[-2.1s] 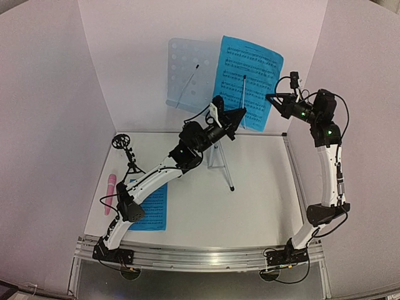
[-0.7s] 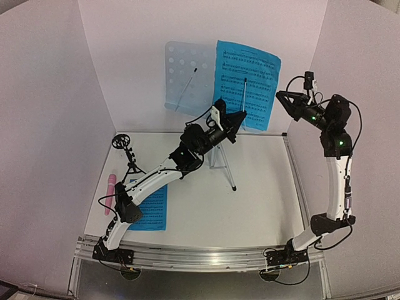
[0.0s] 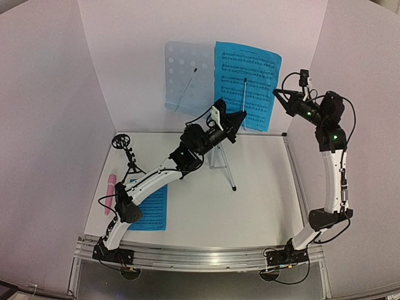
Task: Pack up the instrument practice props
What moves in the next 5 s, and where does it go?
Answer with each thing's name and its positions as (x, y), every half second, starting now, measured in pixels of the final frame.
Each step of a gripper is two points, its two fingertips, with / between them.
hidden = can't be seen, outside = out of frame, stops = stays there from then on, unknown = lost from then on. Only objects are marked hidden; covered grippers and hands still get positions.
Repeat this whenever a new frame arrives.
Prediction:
blue sheet of music: (246, 86) (252, 88) (259, 89) (256, 90) (253, 91) (253, 92) (268, 83) (291, 70) (297, 73) (280, 92) (255, 112)
left gripper: (246, 111)/(247, 113) (246, 111)/(247, 113) (246, 111)/(247, 114) (246, 111)/(247, 114) (246, 111)/(247, 114) (246, 111)/(247, 114) (245, 112)/(246, 114) (242, 116)/(248, 124) (218, 107)/(230, 127) (198, 110)/(211, 131) (183, 120)/(196, 138)
right gripper: (274, 90)/(273, 92) (282, 88)/(281, 91) (289, 86)/(288, 89) (283, 91)/(282, 93) (278, 95)/(276, 98) (277, 97)/(275, 99) (290, 95)/(288, 97) (309, 92)/(307, 94) (312, 83)/(310, 85) (293, 89)/(292, 92) (268, 101)/(267, 105)

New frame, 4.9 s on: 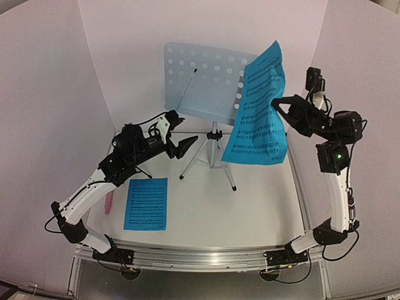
blue sheet of music: (260, 111) (222, 120) (185, 129) (164, 134) (160, 139) (151, 153) (143, 176) (141, 189) (143, 194) (144, 199) (144, 199)
left gripper: (185, 119)/(198, 137) (170, 130)/(179, 142) (156, 141)/(159, 147) (148, 148)/(149, 150) (145, 150)/(146, 152) (131, 162)/(132, 164) (125, 176)/(126, 178) (128, 184)/(128, 186) (128, 191)/(127, 193) (127, 197)/(126, 199) (127, 198)/(126, 200)
right gripper: (273, 100)/(272, 103) (235, 111)/(234, 114) (197, 122)/(196, 125) (174, 128)/(174, 131) (171, 134)/(171, 137) (167, 151)/(167, 154) (158, 174)/(158, 176) (159, 191)/(159, 193) (160, 194)/(161, 196) (161, 196)/(162, 198) (162, 197)/(162, 199)

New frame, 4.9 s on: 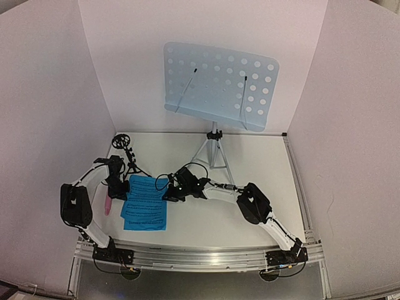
left gripper: (127, 198)/(126, 200) (127, 201)/(126, 202) (127, 200)/(126, 202) (127, 201)/(126, 202) (127, 201)/(124, 203) (127, 203)/(120, 205) (131, 204)/(121, 209) (133, 205)/(122, 211) stops

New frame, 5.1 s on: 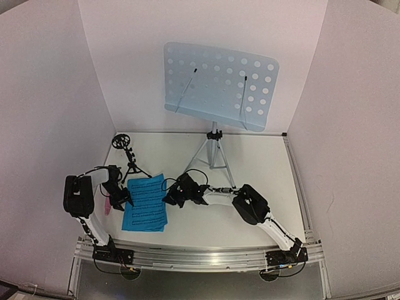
left gripper: (133, 206)/(124, 211) (134, 202)/(124, 208) (135, 199)/(124, 205) (134, 198)/(123, 204) (134, 200)/(122, 206) (133, 205)/(122, 213) (133, 209)/(123, 217) stops
right gripper: (162, 199)/(162, 201) (162, 198)/(162, 200) (161, 198)/(162, 200) (161, 197)/(165, 202) (162, 200)/(170, 208) (158, 213)/(171, 220) (157, 222)/(170, 226) (157, 221)/(171, 224) (156, 219)/(170, 221) (154, 220)/(167, 222) (152, 222)/(165, 224)

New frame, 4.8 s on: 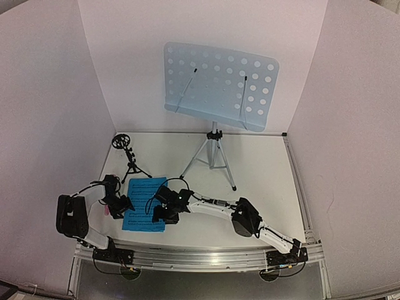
light blue music stand: (219, 102) (219, 102) (219, 102) (219, 102) (219, 102) (219, 102) (219, 102) (219, 102) (219, 102) (216, 105) (214, 110)
left gripper: (135, 210)/(124, 217) (135, 210)/(124, 218) (134, 202)/(123, 210) (138, 176)/(129, 182) (161, 150)/(163, 154) (198, 136)/(205, 148) (203, 122)/(213, 131) (210, 121)/(220, 126) (215, 121)/(221, 124) (213, 125)/(218, 128) (212, 130)/(217, 133)
right gripper: (152, 221)/(166, 224) (153, 223)/(166, 224) (156, 219)/(167, 220) (161, 207)/(168, 210) (197, 194)/(207, 198) (225, 181)/(236, 189) (230, 173)/(240, 179) (231, 171)/(242, 178) (231, 171)/(242, 178) (231, 156)/(242, 162) (224, 146)/(232, 152)

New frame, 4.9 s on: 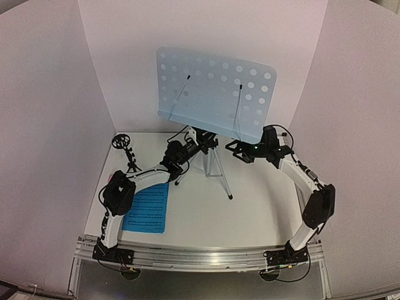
light blue music stand: (213, 110) (216, 112) (215, 112) (216, 114) (216, 115) (217, 116) (218, 117) (212, 113) (214, 115) stops
right gripper: (225, 147)/(234, 154) (219, 140)/(223, 145) (217, 139)/(221, 143) (216, 141)/(220, 146) (218, 142)/(221, 146) (218, 142)/(221, 146) (219, 146)/(220, 148) (226, 147)/(223, 157) (224, 145)/(222, 155) (222, 142)/(220, 152) (219, 143)/(218, 151)

